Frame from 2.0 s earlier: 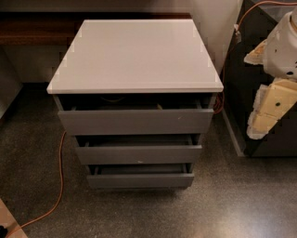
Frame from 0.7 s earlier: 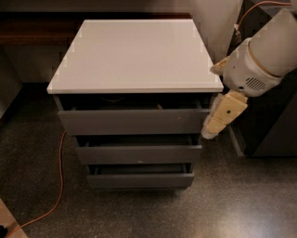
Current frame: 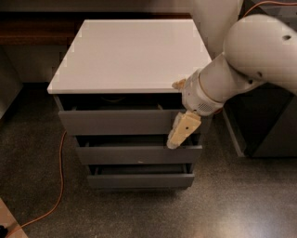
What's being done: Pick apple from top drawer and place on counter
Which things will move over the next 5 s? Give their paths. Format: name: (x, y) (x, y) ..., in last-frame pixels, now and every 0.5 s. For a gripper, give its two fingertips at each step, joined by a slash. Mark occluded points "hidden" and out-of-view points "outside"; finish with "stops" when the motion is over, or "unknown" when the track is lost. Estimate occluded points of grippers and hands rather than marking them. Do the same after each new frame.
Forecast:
gray drawer: (136, 116) (136, 116) (136, 116) (136, 116) (136, 116) (136, 116) (136, 116) (136, 117) (135, 120) (135, 125) (135, 129)
robot gripper: (171, 146)/(173, 86) (165, 148)/(166, 88) (161, 150)/(162, 92) (159, 152)/(156, 99) (157, 150)/(153, 102) (155, 146)/(148, 101) (149, 144)/(142, 102) (142, 137)/(138, 109) (138, 128)/(137, 116) (138, 135)/(137, 124) (137, 142)/(137, 133)

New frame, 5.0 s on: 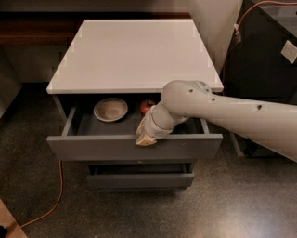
gray drawer: (135, 129) (135, 131) (135, 133) (135, 134) stops
red apple: (148, 108) (148, 110) (148, 112) (147, 114) (147, 116) stops
robot gripper: (137, 142)/(137, 133) (137, 146)/(137, 138) (136, 148)/(136, 141) (135, 151)/(135, 146) (133, 162)/(133, 157) (135, 159)/(135, 154) (140, 141)/(140, 137) (137, 139)/(147, 121) (131, 141)/(152, 114) (126, 142)/(153, 113) (125, 140)/(152, 111)

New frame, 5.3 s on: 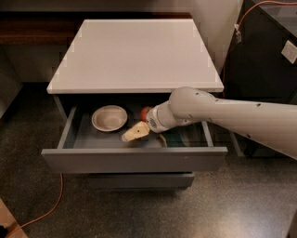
red apple: (149, 115) (149, 115) (149, 115) (149, 115) (149, 115) (149, 115) (149, 115) (150, 115) (151, 114) (142, 120) (132, 122)
robot gripper: (124, 139)/(151, 111) (126, 132)/(152, 107) (128, 127)/(152, 103) (129, 126)/(152, 105) (130, 126)/(152, 106) (132, 124)/(151, 107) (134, 122)/(149, 108) (137, 121)/(149, 109) (140, 120)/(148, 111) (130, 127)/(137, 116) (119, 132)/(126, 119)

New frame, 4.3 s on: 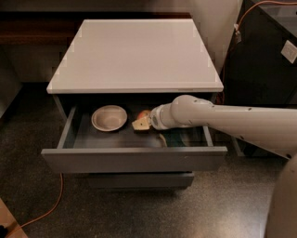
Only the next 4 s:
red apple: (146, 119) (136, 121) (128, 113) (121, 99) (122, 85) (126, 70) (132, 63) (136, 62) (140, 65)
robot gripper: (134, 125)/(141, 115) (123, 130)/(130, 118) (114, 123)/(122, 111) (107, 110)/(115, 98) (108, 94)/(116, 83) (113, 77)/(120, 67) (118, 69)/(126, 59) (121, 67)/(132, 55) (118, 71)/(139, 52)

